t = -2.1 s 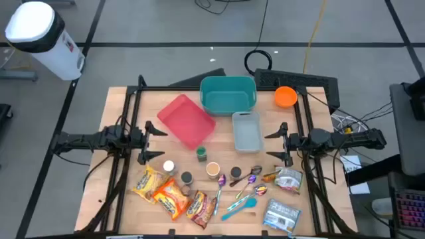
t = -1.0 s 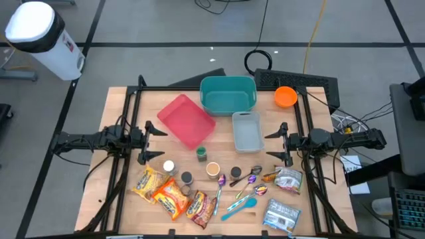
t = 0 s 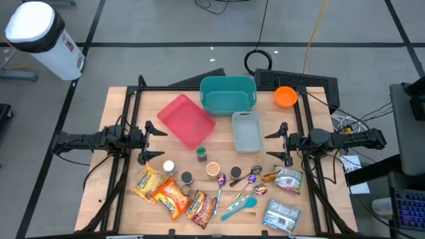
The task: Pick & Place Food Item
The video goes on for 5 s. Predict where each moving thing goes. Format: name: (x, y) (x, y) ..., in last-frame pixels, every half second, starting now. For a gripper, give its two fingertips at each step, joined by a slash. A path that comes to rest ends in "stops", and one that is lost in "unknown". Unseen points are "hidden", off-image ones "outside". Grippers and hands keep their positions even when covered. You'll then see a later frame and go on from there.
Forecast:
robot's right gripper: (265, 154)/(264, 140) (265, 154)/(264, 140) (265, 154)/(264, 140) (265, 154)/(264, 140) (273, 161)/(268, 147) (292, 161)/(282, 146) (296, 176)/(284, 162) (297, 191)/(283, 177) (272, 203)/(259, 188) (248, 186)/(245, 170) (268, 191)/(264, 178)

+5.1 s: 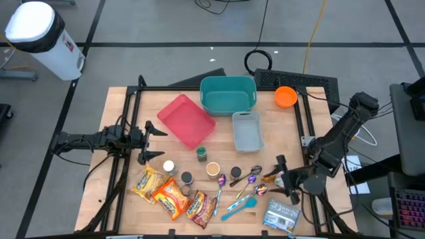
amber honey bottle: (270, 177) (270, 177) (270, 177) (270, 177) (269, 177) (266, 176) (259, 163) (250, 128) (249, 112) (249, 117) (250, 120)
robot's right gripper: (269, 190)/(266, 178) (273, 182)/(270, 173) (275, 177)/(272, 170) (275, 175)/(273, 170) (275, 173)/(275, 173) (276, 175)/(276, 175) (270, 160)/(270, 160) (258, 127)/(258, 127) (256, 111)/(256, 111) (246, 118)/(246, 118) (256, 115)/(256, 115)

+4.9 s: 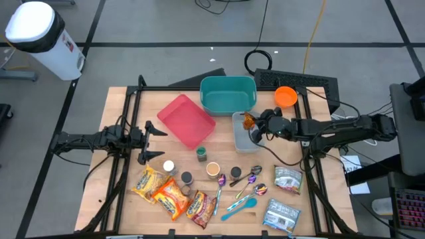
robot's right gripper: (253, 117)/(253, 117) (260, 116)/(260, 116) (261, 114)/(261, 114) (258, 115)/(258, 115) (257, 117)/(260, 114) (256, 117)/(261, 112) (251, 124)/(256, 118) (238, 158)/(237, 146) (238, 176)/(234, 159) (235, 178)/(232, 163) (236, 176)/(234, 164)

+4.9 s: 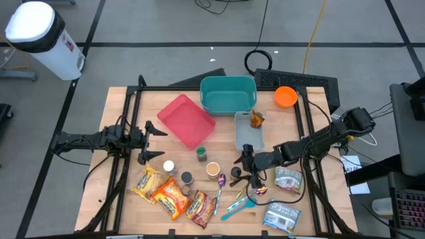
dark-lidded red spice jar: (236, 174) (236, 174) (236, 168) (236, 162) (240, 152) (247, 144) (256, 134) (259, 130) stops
robot's right gripper: (236, 177)/(234, 164) (236, 176)/(234, 168) (237, 174)/(235, 165) (239, 162)/(238, 153) (242, 153)/(243, 144) (249, 145)/(252, 136) (258, 135)/(263, 128) (258, 130)/(262, 124) (260, 128)/(265, 123) (259, 130)/(266, 122) (258, 134)/(263, 126)

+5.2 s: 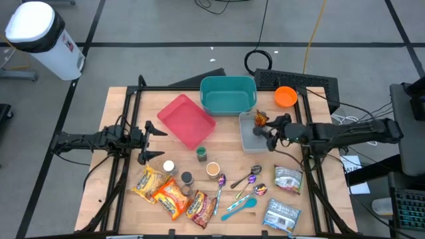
dark-lidded red spice jar: (258, 132) (254, 136) (251, 139) (250, 138) (248, 137) (246, 136) (244, 137) stops
gray plastic tray: (254, 132) (254, 132) (254, 132) (253, 132) (251, 132) (250, 132) (249, 132) (249, 132) (248, 131) stops
robot's right gripper: (260, 130)/(265, 123) (253, 134)/(256, 126) (250, 139)/(251, 129) (248, 142)/(248, 133) (246, 139)/(246, 134) (246, 131)/(246, 130) (243, 137)/(245, 128) (237, 140)/(238, 129) (236, 137)/(237, 131) (238, 128)/(238, 128) (235, 143)/(236, 133)

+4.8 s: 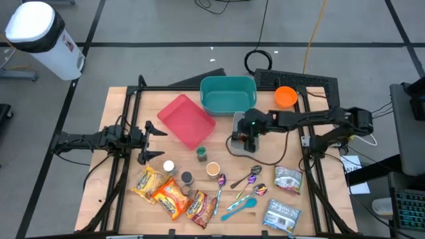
dark-lidded red spice jar: (242, 137) (242, 138) (241, 137) (241, 138) (242, 140) (244, 141) (244, 139) (241, 138) (238, 134) (248, 131) (250, 133)
robot's right gripper: (236, 139)/(237, 132) (234, 141)/(235, 132) (234, 138)/(235, 134) (235, 139)/(235, 138) (240, 144)/(241, 135) (241, 143)/(242, 133) (247, 143)/(247, 135) (245, 140)/(245, 136) (239, 136)/(240, 132) (250, 138)/(251, 134) (252, 140)/(253, 135)

